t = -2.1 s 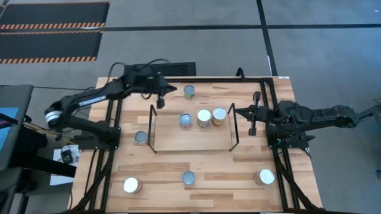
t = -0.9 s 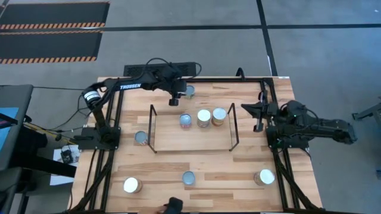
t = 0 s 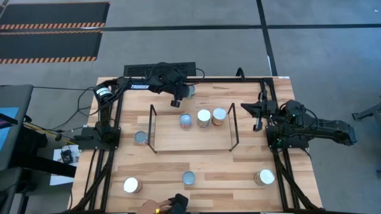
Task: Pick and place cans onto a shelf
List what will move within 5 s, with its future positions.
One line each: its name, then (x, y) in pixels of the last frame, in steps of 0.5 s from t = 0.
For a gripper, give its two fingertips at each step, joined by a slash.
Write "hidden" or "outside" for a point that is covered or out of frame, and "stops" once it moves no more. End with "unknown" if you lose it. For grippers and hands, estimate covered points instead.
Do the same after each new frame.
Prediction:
short green can: (189, 92) (188, 86) (185, 79) (179, 102) (174, 113) (172, 118) (171, 120) stops
robot's left gripper: (188, 91)/(186, 95) (186, 91)/(186, 91) (184, 80)/(184, 80) (180, 108)/(180, 108) (173, 118)/(173, 118) (173, 122)/(173, 122) (174, 123)/(174, 123) (174, 123)/(174, 124) (172, 123)/(173, 124) (171, 121)/(171, 123) (175, 116)/(175, 118)

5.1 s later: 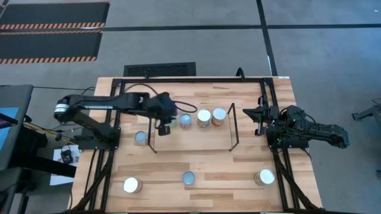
short orange can: (189, 178) (189, 178) (189, 178) (189, 178) (189, 178) (189, 178) (189, 178) (189, 177) (190, 175) (186, 165) (180, 151)
robot's left gripper: (175, 116)/(175, 118) (165, 132)/(165, 133) (156, 153)/(156, 153) (152, 163)/(152, 163) (156, 174)/(156, 174) (174, 181)/(174, 181) (186, 182)/(184, 186) (187, 180)/(184, 183) (187, 179)/(186, 180) (187, 160)/(187, 161) (180, 139)/(180, 139)
robot's right gripper: (243, 111)/(243, 110) (243, 113)/(243, 113) (244, 115)/(244, 114) (244, 116)/(244, 116) (243, 126)/(243, 126) (241, 133)/(241, 133) stops

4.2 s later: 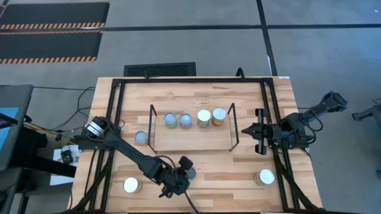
short orange can: (190, 174) (184, 160) (178, 145) (174, 137) (171, 134) stops
robot's left gripper: (187, 178)/(187, 178) (184, 148)/(184, 148) (175, 139)/(175, 139) (173, 136)/(173, 137) (173, 135)/(173, 136) (174, 132)/(175, 135) (171, 140)/(171, 141) (151, 139)/(151, 139) (145, 134)/(145, 134) stops
robot's right gripper: (243, 132)/(243, 132) (242, 132)/(242, 132) (242, 133)/(242, 133) (244, 136)/(244, 136) (244, 136)/(244, 136) (244, 136)/(244, 136) (244, 136)/(244, 136) (236, 138)/(236, 138) (236, 169)/(236, 169) (259, 181)/(259, 180) (261, 185)/(265, 179)

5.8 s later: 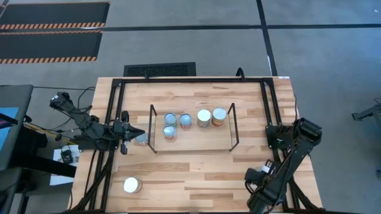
tall can with white lid: (263, 174) (232, 180) (204, 152) (203, 136) (204, 133) stops
robot's left gripper: (145, 132)/(145, 132) (145, 132)/(145, 132) (145, 132)/(145, 132) (145, 132)/(145, 132) (145, 132)/(145, 132) (145, 132)/(145, 132) (145, 133)/(145, 133) (145, 137)/(145, 137) (143, 148)/(143, 148) (141, 169)/(141, 169) (133, 191)/(133, 192)
robot's right gripper: (262, 178)/(262, 178) (240, 186)/(240, 186) (210, 158)/(210, 158) (207, 139)/(207, 139) (207, 136)/(207, 136) (207, 135)/(207, 135) (207, 137)/(207, 135) (201, 160)/(201, 160) (208, 170)/(208, 170) (216, 182)/(216, 181) (216, 181)/(216, 181)

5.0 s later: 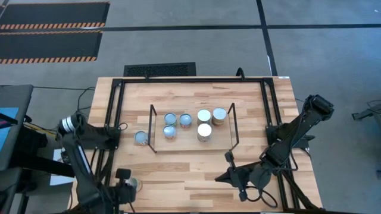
tall can with white lid: (133, 185) (133, 182) (142, 185) (186, 172) (196, 168) (196, 165) stops
robot's left gripper: (133, 191)/(133, 192) (131, 184)/(131, 189) (139, 191)/(139, 191) (180, 177)/(180, 177) (191, 170)/(191, 170) (191, 168)/(191, 168) (193, 167)/(191, 169) (181, 184)/(181, 184) (153, 180)/(153, 180) (146, 157)/(146, 157) (150, 146)/(150, 146)
robot's right gripper: (216, 181)/(216, 181) (215, 180)/(215, 180) (215, 181)/(215, 180) (219, 185)/(219, 185) (219, 185)/(219, 185) (220, 185)/(220, 185) (220, 185)/(220, 184) (220, 182)/(220, 181) (213, 180)/(213, 179) (210, 176)/(210, 176) (207, 172)/(206, 168)

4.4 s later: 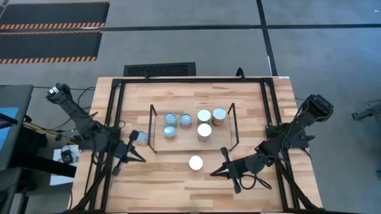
tall can with white lid: (196, 163) (196, 163) (196, 163) (196, 163) (196, 163) (196, 162) (199, 161) (213, 172) (218, 155) (220, 144) (219, 139)
robot's left gripper: (146, 161)/(146, 161) (150, 147)/(150, 147) stops
robot's right gripper: (210, 176)/(210, 175) (208, 171)/(207, 168) (203, 176)/(200, 169) (200, 171)/(198, 166) (200, 169)/(198, 164) (200, 168)/(199, 163) (201, 168)/(201, 168) (213, 178)/(213, 178) (220, 157)/(220, 156) (222, 150)/(222, 149) (219, 145)/(219, 145)

